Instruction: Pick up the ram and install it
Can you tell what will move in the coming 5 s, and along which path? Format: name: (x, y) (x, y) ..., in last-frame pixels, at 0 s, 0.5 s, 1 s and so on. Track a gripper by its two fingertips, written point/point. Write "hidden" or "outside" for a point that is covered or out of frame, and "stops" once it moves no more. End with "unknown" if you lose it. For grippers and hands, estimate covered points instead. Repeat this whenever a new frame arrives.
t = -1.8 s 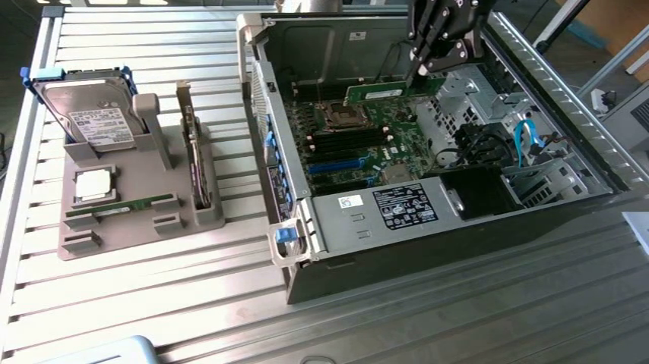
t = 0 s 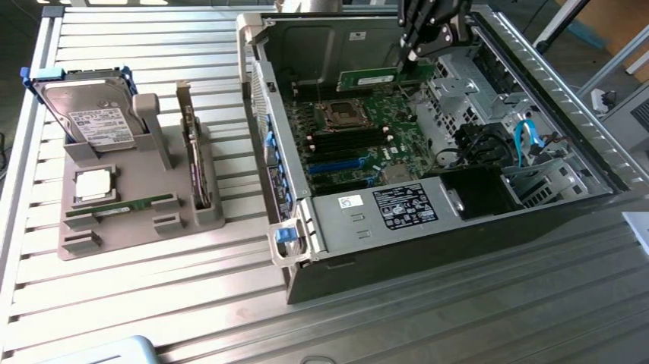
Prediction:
gripper: (405, 65)/(405, 66) (403, 62)/(403, 63) (402, 60)/(402, 61) (400, 58)/(401, 59) (399, 56)/(399, 57) (398, 54)/(398, 55) (398, 54)/(398, 55) (398, 54)/(398, 55) (398, 54)/(398, 55) (396, 59)/(396, 60) (393, 64)/(394, 65)

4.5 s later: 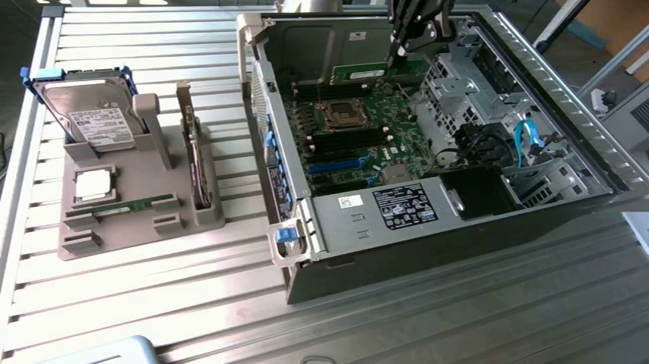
green RAM stick: (378, 72) (376, 76) (375, 80) (374, 83) (372, 88) (371, 92) (369, 97) (367, 102) (366, 106) (364, 110) (363, 115)
gripper: (396, 59)/(396, 60) (393, 64)/(394, 65) (392, 68)/(392, 69) (390, 73)/(391, 74) (389, 77)/(389, 78) (387, 82)/(387, 83) (385, 87)/(385, 88) (383, 92)/(383, 93) (381, 96)/(382, 97) (379, 101)/(380, 102) (377, 105)/(378, 106)

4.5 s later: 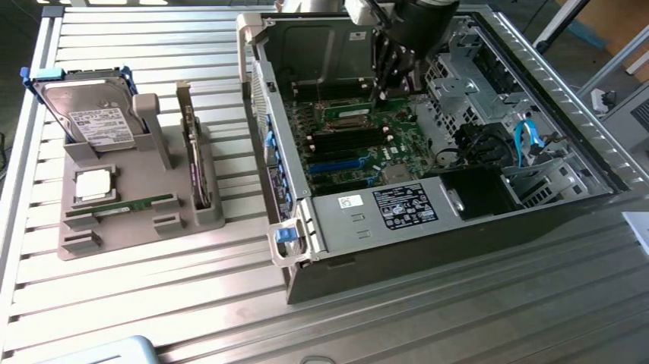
green RAM stick: (364, 110) (363, 115) (362, 119) (360, 122) (359, 125) (358, 129) stops
gripper: (379, 101)/(380, 102) (377, 105)/(378, 106) (376, 110)/(376, 111) (374, 115)/(374, 116) (372, 119)/(372, 120) (371, 123)/(371, 124) stops

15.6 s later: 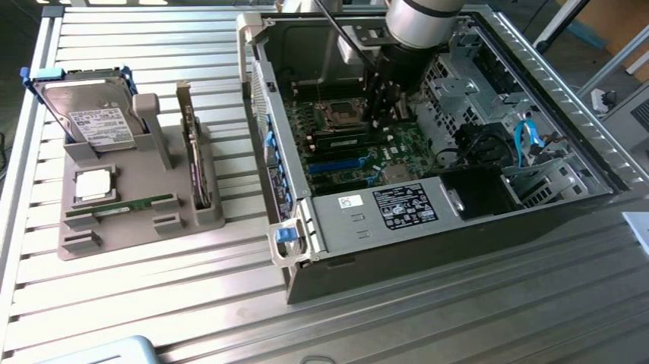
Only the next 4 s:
gripper: (370, 118)/(374, 129) (372, 114)/(376, 125) (374, 108)/(378, 119) (377, 101)/(381, 112) (378, 96)/(383, 107) (380, 91)/(385, 102) (383, 84)/(388, 95) (385, 79)/(390, 91) (386, 75)/(391, 86)

